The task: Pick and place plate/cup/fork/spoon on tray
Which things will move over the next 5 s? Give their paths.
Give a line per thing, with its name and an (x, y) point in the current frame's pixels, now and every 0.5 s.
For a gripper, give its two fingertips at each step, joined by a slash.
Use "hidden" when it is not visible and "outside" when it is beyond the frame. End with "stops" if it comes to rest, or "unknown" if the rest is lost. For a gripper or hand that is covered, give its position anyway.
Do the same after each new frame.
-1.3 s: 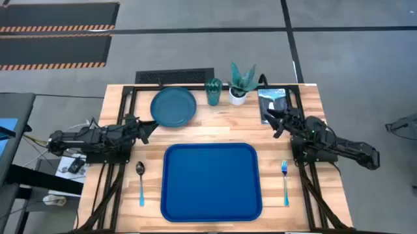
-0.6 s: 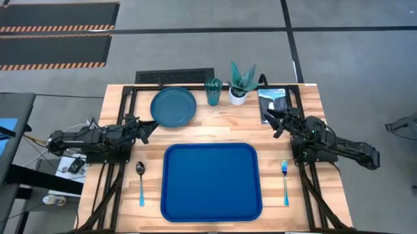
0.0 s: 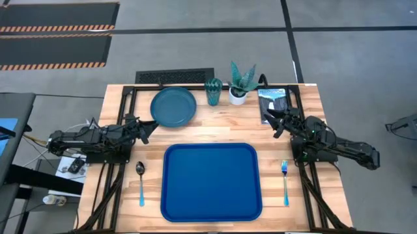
robot's left gripper: (157, 122)/(159, 124) (157, 122)/(159, 123) (157, 121)/(158, 122) (153, 116)/(155, 116) (152, 102)/(151, 102) (173, 79)/(178, 80) (198, 72)/(208, 77) (204, 85)/(212, 90) (207, 87)/(211, 89) (209, 80)/(209, 81) (205, 75)/(211, 80)
robot's right gripper: (265, 114)/(267, 109) (265, 114)/(267, 109) (265, 114)/(267, 109) (265, 113)/(266, 112) (276, 103)/(276, 101) (281, 95)/(287, 92) (274, 103)/(280, 100) stops

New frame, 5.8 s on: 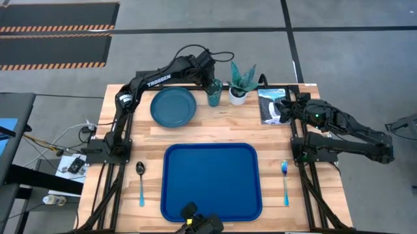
teal translucent cup: (214, 93) (213, 93) (212, 94) (211, 94) (214, 98) (224, 114) (234, 129) (240, 139) (240, 141) (240, 144) (241, 146)
robot's left gripper: (206, 81)/(209, 84) (204, 84)/(209, 88) (207, 82)/(210, 85) (208, 84)/(208, 84) (208, 84)/(208, 84) (219, 100)/(219, 100) (231, 118)/(231, 118) (236, 129)/(236, 129) (236, 131)/(236, 131) (236, 135)/(236, 135) (237, 137)/(237, 137)

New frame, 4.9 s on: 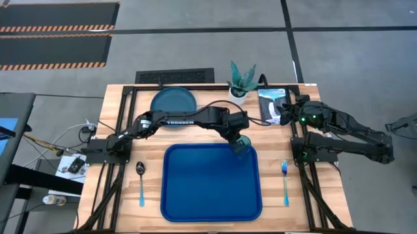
robot's left gripper: (237, 137)/(237, 137) (236, 135)/(236, 135) (236, 133)/(238, 136) (236, 132)/(239, 139) (235, 132)/(239, 140) (230, 113)/(236, 121) (179, 80)/(188, 86) (154, 86)/(163, 90) (153, 93)/(160, 96) (155, 100)/(159, 101) (158, 100)/(158, 100)

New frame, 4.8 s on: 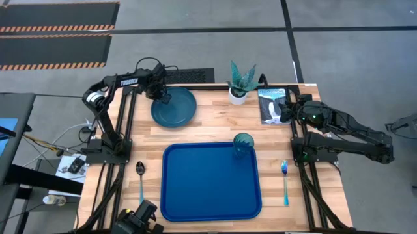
teal round plate: (173, 107) (178, 101) (184, 98) (189, 123) (192, 150) (203, 164) (215, 178) (224, 185) (227, 184) stops
robot's left gripper: (157, 100)/(158, 100) (158, 96)/(158, 96) (162, 92)/(162, 92) (166, 113)/(166, 113) (168, 140)/(168, 140) (179, 167)/(179, 167) (194, 175)/(194, 175) (204, 177)/(204, 177) stops

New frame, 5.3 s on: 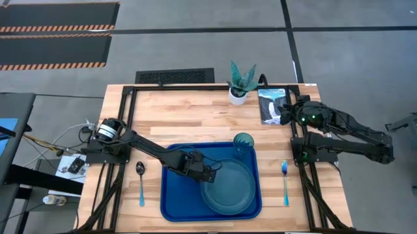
fork with blue handle: (285, 183) (285, 183) (285, 183) (285, 183) (285, 183) (285, 183) (285, 181) (280, 167) (273, 134) (248, 113) (223, 103)
robot's left gripper: (202, 175)/(207, 176) (194, 159)/(203, 162) (186, 126)/(194, 129) (186, 117)/(194, 121) (186, 110)/(193, 114) (187, 108)/(195, 111) (187, 108)/(195, 111) (187, 107)/(195, 111) (196, 102)/(202, 105) (204, 86)/(209, 87) (195, 69)/(202, 73)
robot's right gripper: (276, 107)/(281, 105) (265, 117)/(268, 114) (273, 157)/(279, 155) (279, 178)/(290, 178) (280, 182)/(291, 182) (281, 185)/(288, 184) (283, 181)/(284, 181) (280, 166)/(281, 166) (272, 133)/(272, 132) (244, 108)/(245, 108) (219, 104)/(220, 104)

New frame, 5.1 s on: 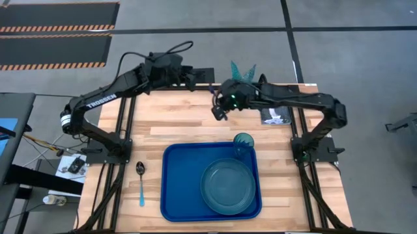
fork with blue handle: (218, 102) (211, 101) (209, 103) (208, 101) (208, 102) (208, 103) (207, 106) (206, 108) (202, 116) (191, 144) (190, 175)
robot's left gripper: (193, 67)/(200, 72) (192, 72)/(200, 78) (191, 73)/(199, 79) (191, 76)/(199, 81) (193, 77)/(201, 83) (195, 82)/(201, 87) (197, 85)/(200, 87) (198, 86)/(198, 86) (198, 91)/(198, 91) (194, 125)/(194, 125) (194, 156)/(194, 156)
robot's right gripper: (216, 101)/(217, 101) (207, 99)/(208, 99) (207, 100)/(207, 99) (207, 98)/(207, 98) (208, 99)/(208, 99) (206, 101)/(207, 101) (206, 102)/(206, 101) (206, 104)/(207, 102) (213, 117)/(217, 108) (256, 96)/(260, 87) (281, 92)/(286, 86)

